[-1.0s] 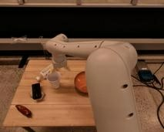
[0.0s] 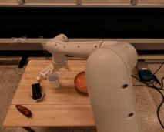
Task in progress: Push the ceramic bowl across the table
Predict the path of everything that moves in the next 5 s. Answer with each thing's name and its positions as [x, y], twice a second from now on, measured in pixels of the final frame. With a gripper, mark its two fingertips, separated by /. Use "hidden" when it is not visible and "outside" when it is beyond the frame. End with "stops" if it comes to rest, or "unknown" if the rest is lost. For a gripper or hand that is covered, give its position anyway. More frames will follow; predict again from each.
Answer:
orange ceramic bowl: [87, 82] [87, 82] [87, 82] [87, 82] [87, 82] [87, 82] [87, 82] [87, 82] [87, 82] [85, 84] [82, 89]
robot's right gripper: [52, 75]/[69, 71] [52, 75]/[69, 71] [52, 75]/[69, 71] [52, 75]/[69, 71] [57, 73]/[73, 69] [67, 75]/[83, 72] [72, 79]/[88, 78] [78, 82]/[93, 82] [78, 85]/[93, 85] [76, 90]/[92, 90] [74, 95]/[90, 94]

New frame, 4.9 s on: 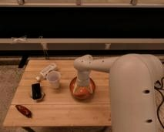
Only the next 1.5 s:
orange ceramic bowl: [83, 88] [80, 92] [76, 95] [74, 98]
robot's right gripper: [75, 94]/[91, 92] [72, 100]/[89, 97] [69, 103]/[86, 100] [65, 107]/[82, 103]

